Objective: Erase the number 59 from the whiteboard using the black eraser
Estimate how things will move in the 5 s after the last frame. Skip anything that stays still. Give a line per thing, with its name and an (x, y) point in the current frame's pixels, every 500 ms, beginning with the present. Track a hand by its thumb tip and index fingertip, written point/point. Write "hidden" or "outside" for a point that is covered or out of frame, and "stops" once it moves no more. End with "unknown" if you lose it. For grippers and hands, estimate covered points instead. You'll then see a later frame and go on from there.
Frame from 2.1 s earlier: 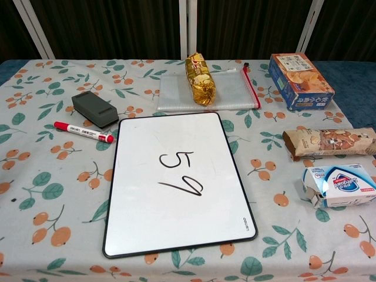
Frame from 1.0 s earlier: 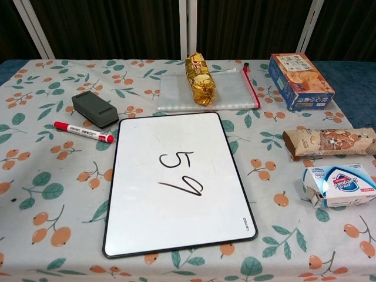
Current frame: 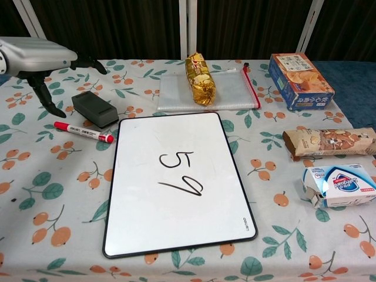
black eraser: (95, 109) (95, 109) (95, 109) (95, 109) (95, 110) (99, 107) (107, 105) (121, 150) (145, 191) (155, 189) (173, 190)
robot hand: (65, 116)/(106, 73) (75, 119)/(107, 87) (82, 120)/(110, 95) (86, 122)/(110, 102) (89, 119)/(106, 104) (93, 115)/(108, 100) (101, 115)/(119, 97) (112, 162)/(137, 142) (132, 201)/(159, 179) (142, 197)/(167, 177) (161, 199)/(185, 178)

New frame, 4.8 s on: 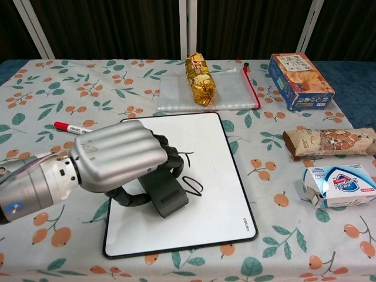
black eraser: (162, 189) (190, 193) (203, 177) (177, 144) (190, 150) (203, 166) (172, 154) (145, 144) (159, 177) (132, 161) (84, 90)
robot hand: (150, 197)/(175, 176) (177, 202)/(201, 180) (192, 186)/(213, 165) (169, 154)/(188, 133) (181, 161)/(201, 139) (194, 175)/(215, 155) (164, 164)/(185, 143) (138, 153)/(158, 134) (149, 187)/(173, 167) (122, 173)/(148, 153) (78, 103)/(97, 80)

